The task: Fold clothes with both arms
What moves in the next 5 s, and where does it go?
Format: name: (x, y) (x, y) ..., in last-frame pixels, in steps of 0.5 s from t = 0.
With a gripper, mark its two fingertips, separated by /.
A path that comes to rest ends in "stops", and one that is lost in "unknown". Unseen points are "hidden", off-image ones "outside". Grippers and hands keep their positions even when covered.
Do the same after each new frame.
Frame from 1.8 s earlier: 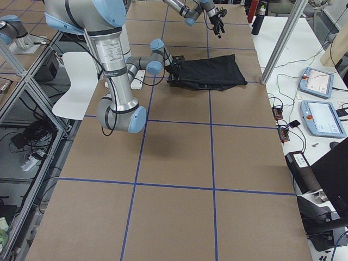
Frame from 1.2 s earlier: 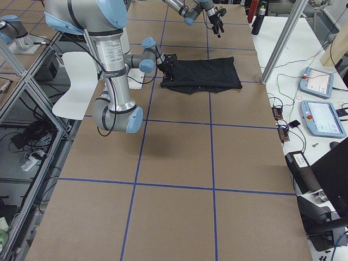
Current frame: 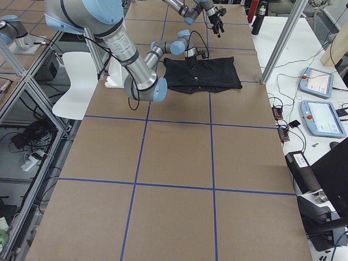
robot's right gripper: (196, 77)/(197, 82) (197, 80)/(197, 85) (197, 81)/(198, 85) (198, 84)/(199, 87) (195, 93)/(197, 96) (195, 81)/(196, 86) (199, 76)/(199, 80) (196, 81)/(197, 85) (195, 83)/(195, 86) (194, 86)/(195, 88) (192, 94)/(193, 96)

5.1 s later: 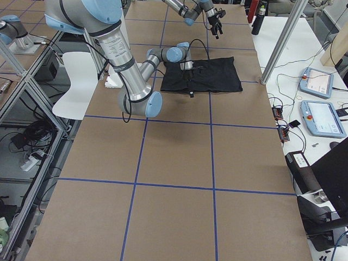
robot's left gripper: (221, 35)/(217, 40) (221, 35)/(218, 39) (204, 37)/(203, 40) (177, 46)/(177, 48) (167, 51)/(167, 55) (167, 58)/(168, 61) stops
robot's right gripper: (191, 95)/(192, 97) (189, 79)/(189, 84) (182, 73)/(181, 82) (179, 75)/(178, 85) (179, 77)/(178, 87) (179, 77)/(177, 87) (179, 78)/(177, 88) (176, 79)/(174, 88) (176, 83)/(173, 91) (181, 87)/(179, 93) (185, 89)/(183, 95)

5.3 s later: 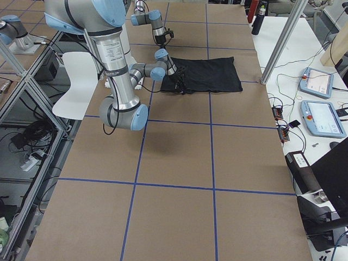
black garment: (202, 75) (202, 75) (200, 75) (197, 75) (191, 74) (189, 74) (195, 75) (200, 77) (204, 78) (206, 79) (208, 80)
robot's left gripper: (166, 60)/(166, 60) (166, 60)/(166, 60) (166, 59)/(166, 60) (164, 55)/(164, 56) (157, 46)/(157, 46) (161, 43)/(161, 43) (178, 44)/(178, 44) (197, 43)/(197, 43) (210, 51)/(210, 51) (219, 60)/(219, 60) (226, 61)/(226, 61)
robot's right gripper: (185, 89)/(184, 94) (185, 90)/(185, 92) (185, 89)/(185, 89) (180, 83)/(180, 83) (167, 79)/(167, 80) (173, 76)/(173, 76) (186, 76)/(186, 76) (195, 81)/(194, 81) (202, 85)/(202, 85) (207, 88)/(207, 89) (207, 91)/(207, 92)

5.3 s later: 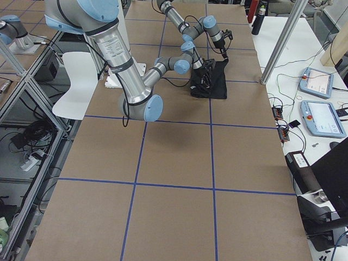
robot's left gripper: (226, 59)/(227, 61) (224, 46)/(223, 51) (221, 42)/(219, 47) (221, 41)/(219, 46) (221, 41)/(219, 46) (220, 41)/(219, 46) (219, 40)/(218, 45) (216, 38)/(214, 42) (209, 25)/(206, 30) (206, 4)/(201, 11) outside
robot's right gripper: (211, 86)/(210, 90) (209, 69)/(207, 77) (203, 67)/(203, 73) (205, 72)/(207, 76) (205, 76)/(208, 78) (216, 79)/(219, 79) (231, 83)/(234, 85) (231, 74)/(237, 79) (220, 80)/(224, 87) (202, 94)/(207, 104) (190, 125)/(198, 137)

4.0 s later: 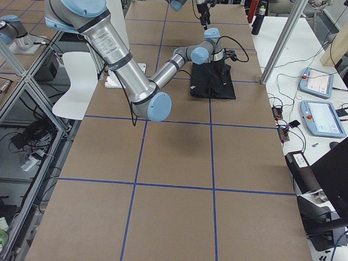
robot's left gripper: (209, 25)/(205, 30) (206, 3)/(201, 10) outside outside outside stops
robot's right gripper: (219, 80)/(224, 87) (202, 95)/(207, 104) (190, 126)/(197, 138) (167, 159)/(170, 177) (168, 165)/(168, 184) (173, 166)/(174, 185) (173, 162)/(174, 181) stops

